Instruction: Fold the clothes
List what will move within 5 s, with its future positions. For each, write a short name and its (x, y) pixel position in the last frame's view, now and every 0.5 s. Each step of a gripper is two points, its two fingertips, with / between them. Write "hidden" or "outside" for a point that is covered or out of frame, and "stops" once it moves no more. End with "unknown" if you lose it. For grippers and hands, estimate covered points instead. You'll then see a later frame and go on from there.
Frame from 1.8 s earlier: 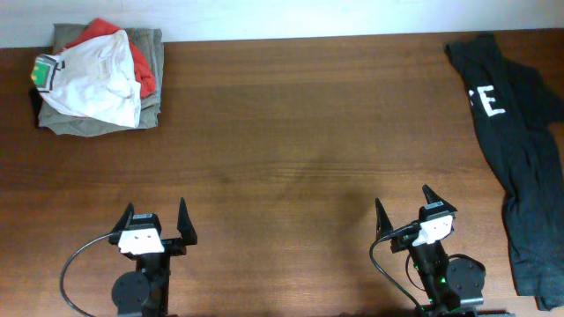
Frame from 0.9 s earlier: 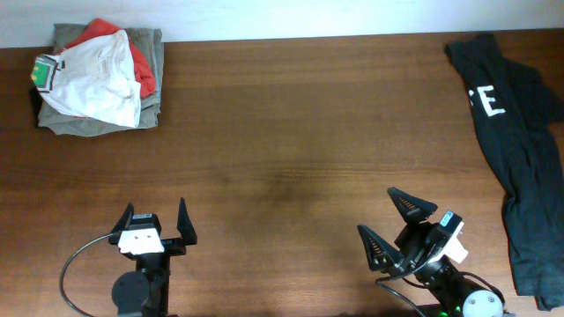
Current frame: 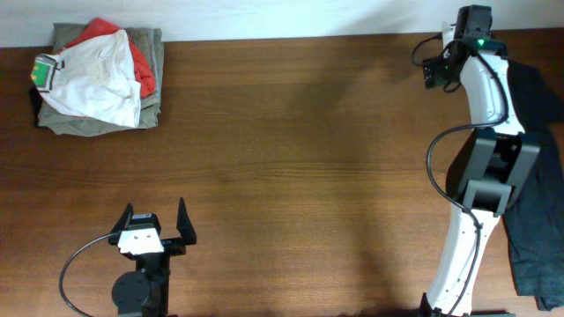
dark green T-shirt with white lettering: (525, 158) (525, 158) (450, 138) (375, 118) (282, 130) (282, 130) (282, 130) (282, 130) (282, 130) (286, 128) (293, 174)
robot's left gripper: (132, 204)/(180, 199) (132, 204)/(180, 199) (132, 204)/(180, 199) (132, 204)/(180, 199) (132, 204)/(180, 199) (163, 185)/(212, 201) (159, 172)/(197, 165) (185, 182)/(185, 182) (184, 180)/(184, 180) (185, 182)/(185, 182) (132, 139)/(132, 139)
robot's right gripper: (433, 75)/(473, 68) (454, 73)/(488, 70) (471, 80)/(472, 80) (280, 71)/(281, 71) (278, 72)/(313, 67) (348, 69)/(382, 79) (348, 70)/(382, 80) (404, 88)/(439, 108) (402, 98)/(427, 105) (414, 107)/(414, 107) (482, 48)/(485, 49)

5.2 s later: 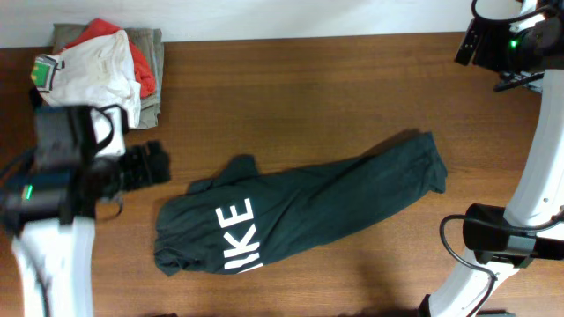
dark green T-shirt with white lettering: (295, 207) (295, 207) (295, 207) (295, 207) (280, 193) (262, 176) (255, 159) (295, 145) (308, 141) (306, 129) (301, 115)
robot's left gripper: (125, 167)/(168, 156) (185, 175)/(213, 166) (206, 181)/(210, 180) (184, 187)/(215, 180) (203, 174)/(203, 174) (106, 112)/(152, 99) (109, 125)/(155, 112) (115, 135)/(160, 122) (193, 169)/(226, 163) (201, 163)/(201, 163) (144, 45)/(144, 45)
robot's right gripper: (460, 51)/(511, 70) (444, 60)/(490, 78) (442, 64)/(487, 81) (441, 67)/(487, 84) (441, 67)/(487, 84) (373, 126)/(411, 137) (359, 151)/(376, 153) (428, 101)/(428, 101) (444, 96)/(444, 97) (444, 96)/(444, 96) (486, 79)/(487, 79)

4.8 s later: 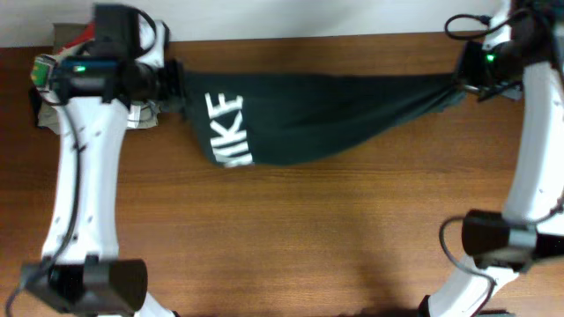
dark green T-shirt with white lettering: (301, 111) (300, 121) (299, 131) (300, 139) (305, 142) (304, 144) (304, 144) (304, 144) (296, 148) (288, 154) (284, 158)
robot's left gripper: (181, 85)/(181, 85) (117, 37)/(117, 37) outside (195, 142)/(212, 140) (213, 126)/(240, 127) (215, 150)/(215, 150) (199, 149)/(226, 150) (201, 155)/(232, 155) (212, 169)/(212, 169) (193, 225)/(196, 225) (183, 169)/(221, 164)
robot's right gripper: (461, 84)/(461, 84) (513, 63)/(513, 63) (537, 5)/(538, 5) (429, 149)/(455, 156) (427, 139)/(470, 159) (425, 146)/(467, 165) (412, 152)/(445, 167) (422, 160)/(454, 172) (430, 192)/(430, 192) (411, 229)/(411, 229) (396, 189)/(437, 206)

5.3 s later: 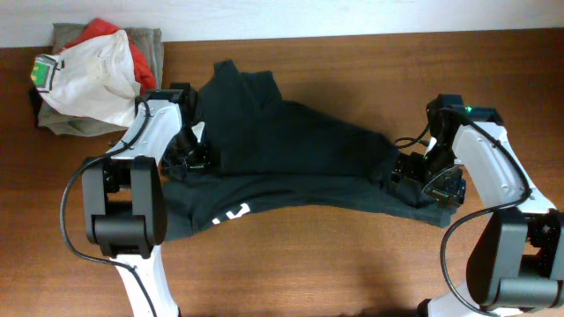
dark green T-shirt with white lettering: (284, 158) (284, 158) (279, 153) (279, 153) (289, 149) (331, 126) (331, 126) (321, 129) (301, 154) stops
robot's left gripper: (180, 176)/(215, 173) (193, 170)/(193, 170) (181, 146)/(186, 145) (209, 188)/(239, 188) (222, 194)/(222, 194) (218, 156)/(245, 155) (227, 163)/(239, 162) (216, 176)/(216, 176) (224, 249)/(224, 249) (225, 242)/(227, 241) (225, 239)/(228, 239)
robot's right gripper: (396, 188)/(437, 205) (396, 186)/(437, 203) (394, 186)/(434, 202) (380, 194)/(419, 209) (398, 165)/(399, 165) (454, 98)/(498, 117) (447, 109)/(490, 129) (449, 116)/(488, 136) (406, 92)/(444, 103) (406, 103)/(428, 107) (413, 111)/(425, 113)

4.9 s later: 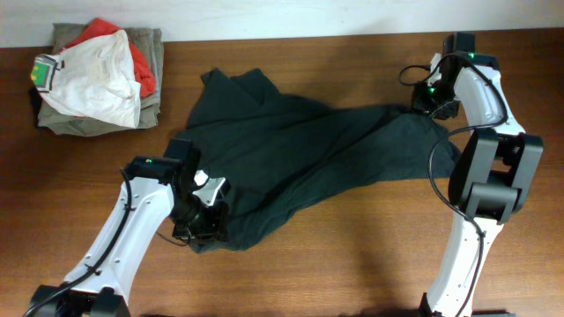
dark green T-shirt with white lettering: (300, 156) (303, 152) (273, 110) (379, 42) (365, 81) (351, 119) (339, 150) stops
robot's left gripper: (225, 239)/(228, 239) (228, 215)/(228, 215) (95, 73)/(95, 73) outside (195, 97)/(195, 97) (217, 168)/(217, 168) (215, 172)/(215, 172) (217, 150)/(219, 150) (189, 51)/(219, 53) (226, 75)/(249, 80) (227, 75)/(250, 82)
robot's right gripper: (412, 111)/(425, 114) (437, 92)/(437, 92) outside outside (535, 97)/(536, 97) (558, 162)/(558, 162) (547, 166)/(547, 166) (531, 153)/(532, 154) (446, 113)/(481, 133) (396, 131)/(435, 141) (410, 126)/(452, 135)

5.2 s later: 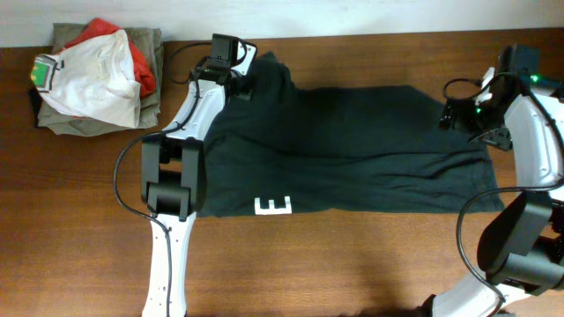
dark green T-shirt with white lettering: (335, 150) (336, 150) (336, 150) (338, 150) (343, 153) (350, 173) (356, 185) (357, 188) (332, 186) (288, 182) (271, 182)
robot's left gripper: (235, 77)/(252, 82) (245, 81)/(245, 81) (245, 83)/(245, 83) (245, 83)/(245, 83) (237, 107)/(237, 107) (240, 155)/(240, 155) (238, 177)/(238, 177) (219, 170)/(255, 173) (252, 180)/(257, 180) (160, 179)/(166, 176) (159, 180)/(165, 177)
robot's right gripper: (442, 126)/(484, 140) (427, 96)/(465, 98) (428, 103)/(459, 101) (442, 108)/(442, 108) (458, 101)/(459, 101) (483, 130)/(483, 130) (498, 165)/(499, 165) (476, 159)/(513, 184) (448, 156)/(468, 167) (389, 160)/(419, 167) (394, 167)/(423, 169)

